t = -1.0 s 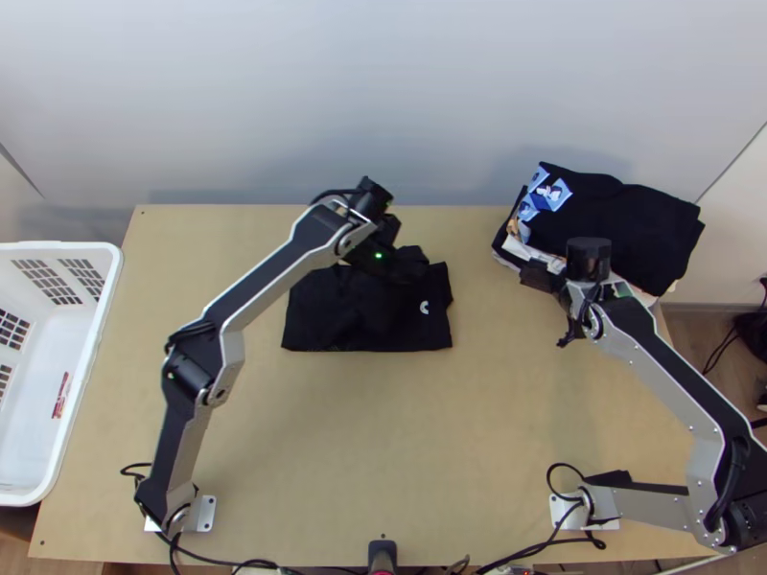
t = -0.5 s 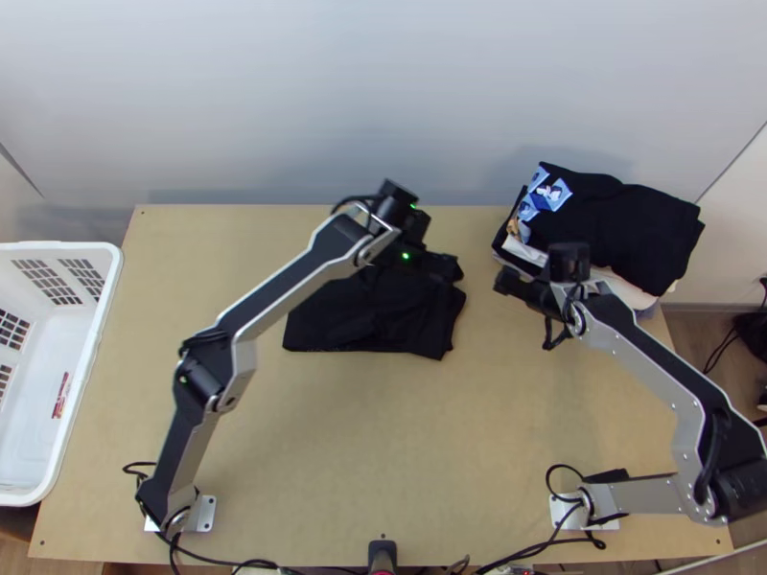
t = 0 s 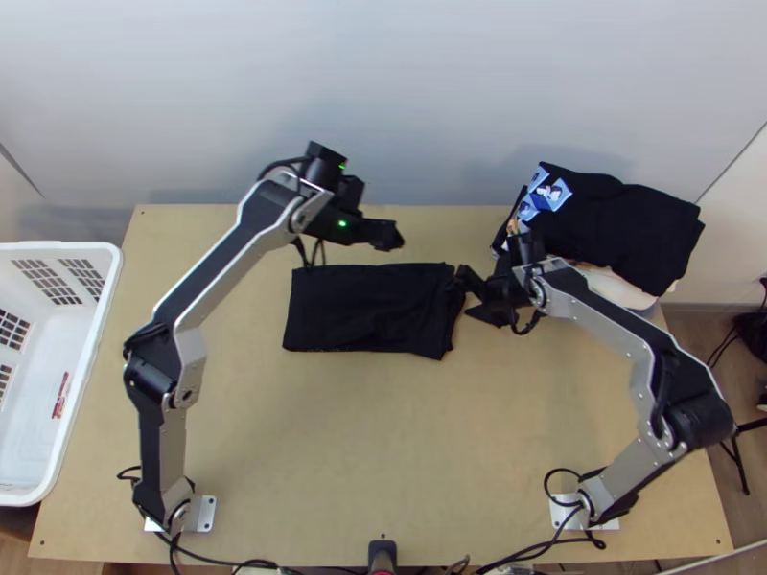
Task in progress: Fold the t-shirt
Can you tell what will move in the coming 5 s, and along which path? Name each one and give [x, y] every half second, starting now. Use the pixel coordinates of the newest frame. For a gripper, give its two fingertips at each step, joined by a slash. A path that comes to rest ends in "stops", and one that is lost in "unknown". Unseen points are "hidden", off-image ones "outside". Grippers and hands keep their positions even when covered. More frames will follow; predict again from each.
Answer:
black t-shirt: [372, 308] [371, 307] [368, 297] [407, 237] [496, 147] [553, 116] [587, 132] [604, 163] [614, 187] [620, 196] [624, 202]
robot's left gripper: [370, 240]/[403, 244] [344, 225]/[378, 229] [322, 213]/[356, 216] [304, 206]/[338, 206] [295, 208]/[330, 208] [295, 211]/[330, 211] [297, 210]/[331, 210] [294, 209]/[328, 208] [299, 210]/[333, 210] [296, 210]/[330, 211] [267, 185]/[304, 185]
robot's right gripper: [438, 290]/[465, 313] [419, 296]/[446, 316] [392, 283]/[406, 291] [418, 195]/[419, 197] [510, 91]/[510, 94] [581, 61]/[581, 64] [615, 80]/[615, 83] [646, 118]/[646, 120] [684, 161]/[686, 164] [728, 164]/outside [655, 122]/[713, 132]

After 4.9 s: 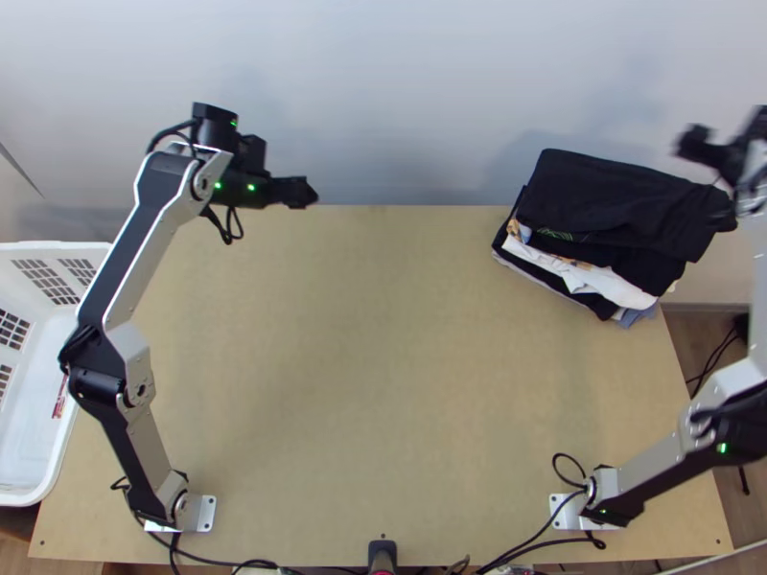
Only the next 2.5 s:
robot's left gripper: [283, 199]/[318, 199] [141, 119]/[197, 116] [16, 232]/[87, 220] [17, 313]/[84, 295] [71, 337]/[126, 322] [122, 353]/[165, 338]
robot's right gripper: [688, 132]/[741, 150] [643, 113]/[711, 123] [701, 215]/outside [631, 305]/[696, 304] [586, 328]/[643, 324] [552, 345]/[600, 341]

